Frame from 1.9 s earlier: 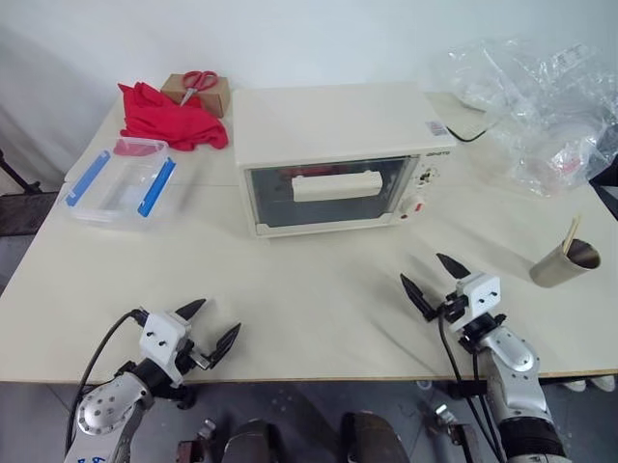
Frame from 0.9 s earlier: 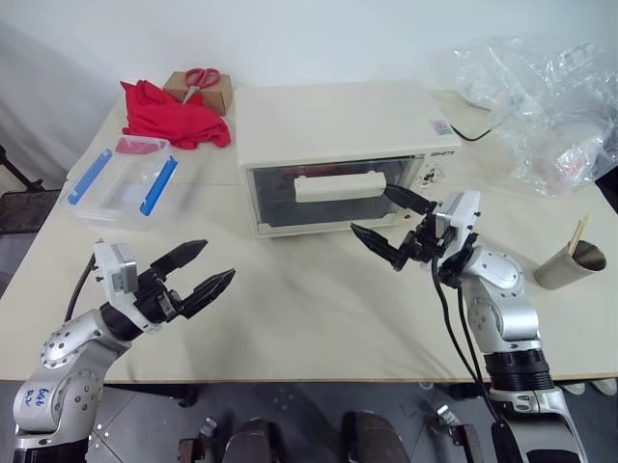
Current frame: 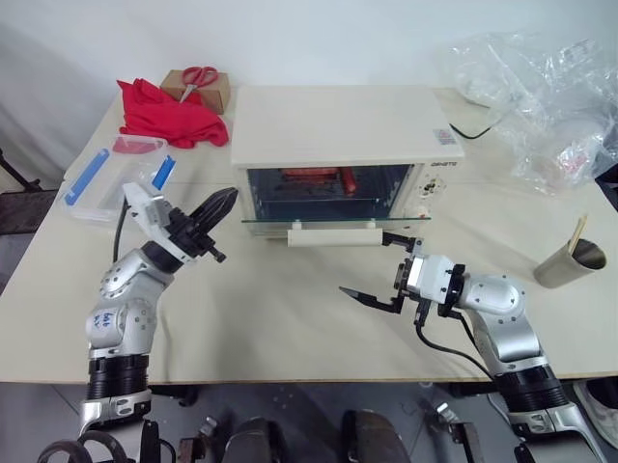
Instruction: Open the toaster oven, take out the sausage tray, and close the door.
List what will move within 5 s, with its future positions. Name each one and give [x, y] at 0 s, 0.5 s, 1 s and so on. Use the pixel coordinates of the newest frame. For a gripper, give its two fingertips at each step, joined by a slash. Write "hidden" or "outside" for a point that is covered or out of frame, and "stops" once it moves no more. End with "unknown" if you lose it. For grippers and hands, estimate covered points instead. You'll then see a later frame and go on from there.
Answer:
glass toaster oven door with white handle: [332, 229] [348, 240] [327, 268] [325, 270] [322, 272] [320, 273] [317, 279] [317, 280] [322, 280] [326, 280] [330, 281]
ridged metal baking tray: [319, 180] [336, 181] [317, 180] [314, 181] [312, 181] [311, 181] [302, 189] [308, 213] [317, 222] [326, 228] [333, 236]
red sausage: [310, 172] [327, 172] [308, 172] [305, 172] [303, 172] [302, 173] [292, 181] [297, 208] [304, 218] [310, 222] [316, 230]
red sausage: [347, 176] [364, 176] [345, 176] [342, 175] [340, 174] [340, 175] [331, 182] [338, 207] [345, 215] [351, 219] [358, 226]
left gripper: [236, 187]/[238, 190] [276, 213]/[279, 217] [286, 253]/[288, 257] [259, 248]/[273, 261] [233, 243]/[258, 265] [219, 238]/[251, 266] [230, 229]/[261, 257] [227, 220]/[257, 248] [229, 230]/[253, 251] [232, 244]/[251, 258] [235, 256]/[250, 267]
right gripper: [338, 287]/[359, 234] [399, 305]/[421, 261] [420, 260]/[451, 214] [380, 231]/[400, 202] [340, 201]/[350, 190] [313, 188]/[315, 186] [304, 205]/[304, 202] [312, 239]/[311, 234] [322, 251]/[320, 246] [330, 257]/[328, 251] [336, 265]/[334, 259]

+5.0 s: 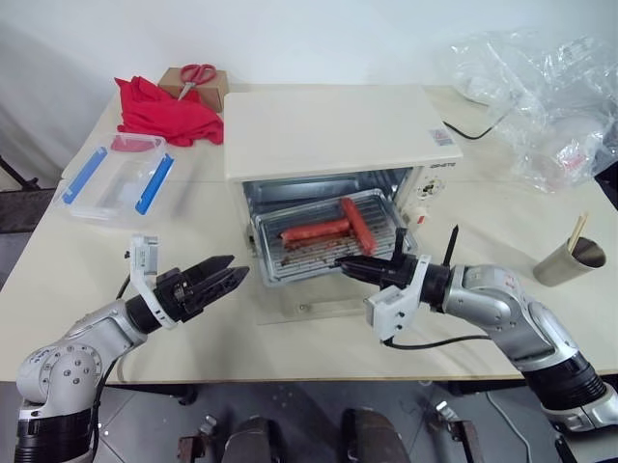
glass toaster oven door with white handle: [330, 281] [331, 280] [333, 280] [333, 280] [334, 280] [333, 280] [335, 280] [335, 281] [331, 280] [331, 280] [331, 227]
ridged metal baking tray: [333, 236] [327, 246] [323, 253] [325, 254] [335, 254] [294, 279] [247, 295] [190, 307] [118, 298] [104, 280] [117, 283]
red sausage: [316, 230] [311, 239] [307, 247] [306, 244] [315, 251] [281, 279] [237, 287] [181, 292] [115, 301] [106, 287] [117, 289]
red sausage: [358, 226] [355, 232] [353, 238] [354, 240] [363, 240] [348, 261] [309, 258] [255, 251] [163, 231] [138, 220] [153, 223]
left gripper: [235, 256]/[250, 267] [255, 266]/[260, 273] [278, 271]/[276, 276] [296, 265]/[293, 273] [306, 262]/[300, 271] [267, 287]/[263, 296] [224, 309]/[222, 319] [175, 329]/[178, 338] [114, 327]/[118, 335] [101, 310]/[105, 318] [112, 311]/[116, 319]
right gripper: [336, 265]/[334, 259] [334, 275]/[332, 269] [332, 282]/[330, 276] [334, 283]/[332, 277] [331, 297]/[330, 269] [375, 290]/[382, 252] [423, 290]/[435, 261] [420, 289]/[432, 264] [409, 301]/[417, 278] [395, 289]/[394, 286] [398, 247]/[398, 243]

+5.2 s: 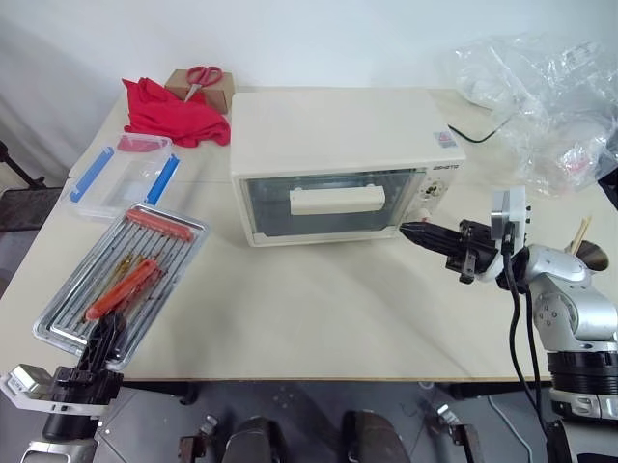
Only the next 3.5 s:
glass toaster oven door with white handle: [331, 206] [329, 205] [336, 205] [346, 205] [359, 208] [374, 211] [347, 207] [350, 206]
ridged metal baking tray: [123, 285] [150, 308] [242, 305] [316, 301] [350, 302] [370, 301] [351, 300] [352, 302]
red sausage: [122, 289] [145, 311] [232, 309] [307, 297] [346, 294] [367, 293] [351, 275] [351, 289]
red sausage: [159, 224] [201, 250] [307, 277] [379, 302] [411, 312] [427, 312] [406, 305] [408, 306]
left gripper: [117, 312]/[121, 319] [134, 333]/[137, 341] [213, 319]/[211, 327] [282, 304]/[277, 311] [319, 302]/[314, 307] [342, 298]/[337, 304] [318, 308]/[316, 315] [202, 287]/[218, 321]
right gripper: [400, 230]/[400, 226] [396, 293]/[398, 256] [409, 342]/[409, 282] [429, 359]/[433, 301] [441, 369]/[448, 311] [446, 372]/[455, 314] [446, 376]/[454, 317] [445, 360]/[451, 301]

